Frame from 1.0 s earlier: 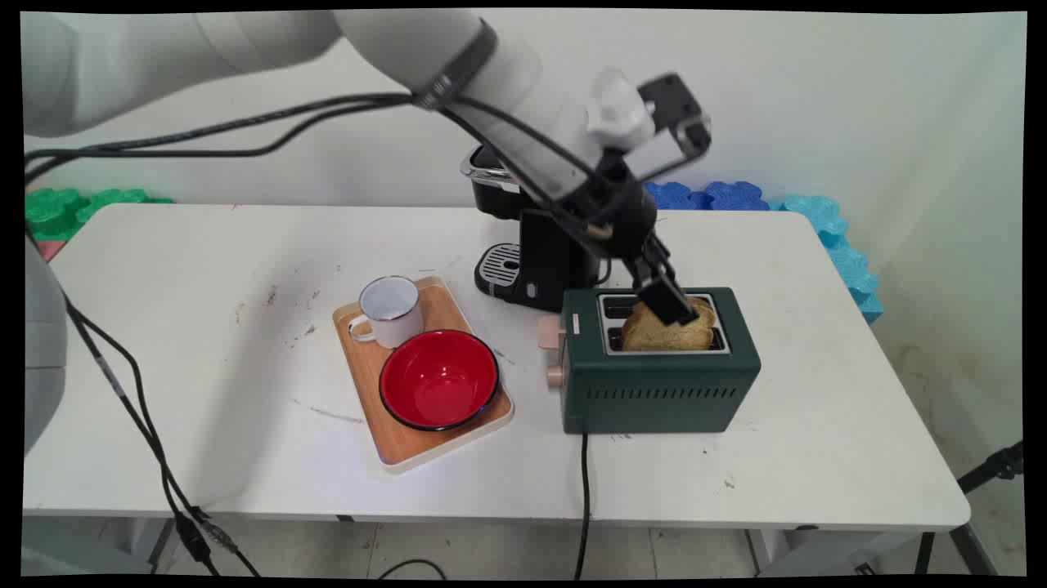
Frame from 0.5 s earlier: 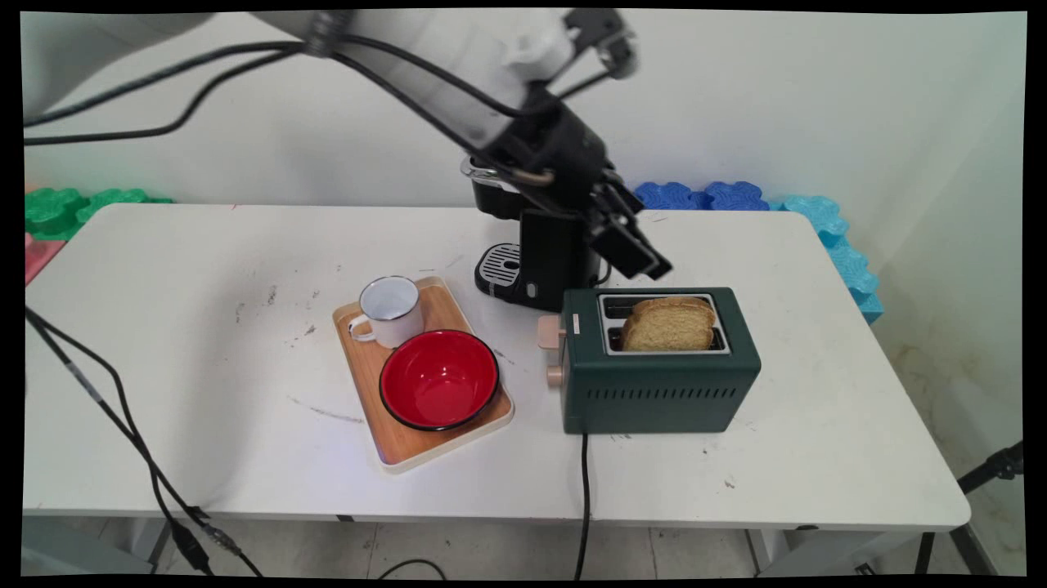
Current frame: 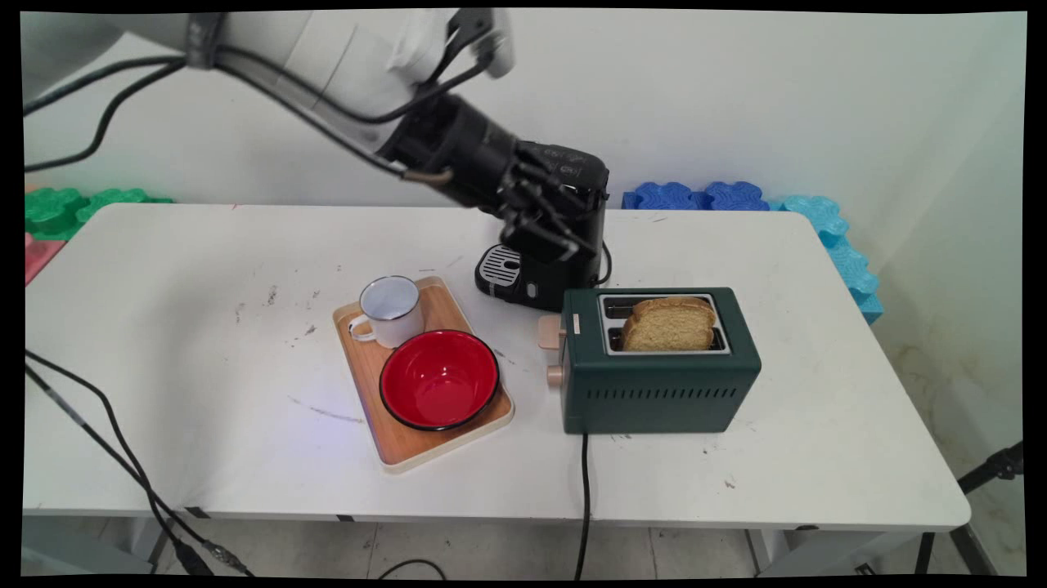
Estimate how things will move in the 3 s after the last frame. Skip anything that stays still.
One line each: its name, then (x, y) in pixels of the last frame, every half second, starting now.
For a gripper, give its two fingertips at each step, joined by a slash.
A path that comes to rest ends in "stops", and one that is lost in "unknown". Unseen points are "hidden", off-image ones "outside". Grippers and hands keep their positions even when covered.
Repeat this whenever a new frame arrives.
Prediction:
slice of bread: (667, 333) (667, 333) (667, 333) (667, 333) (667, 340) (666, 349) (666, 355)
pink toaster lever: (550, 332) (550, 332) (550, 332) (550, 333) (551, 341) (551, 351) (551, 359)
black robot gripper: (571, 256)/(589, 252) (536, 286)/(556, 281) (535, 314)/(553, 309) (538, 327)/(552, 322) (542, 336)/(555, 332) (545, 344)/(556, 339) (545, 353)/(556, 348)

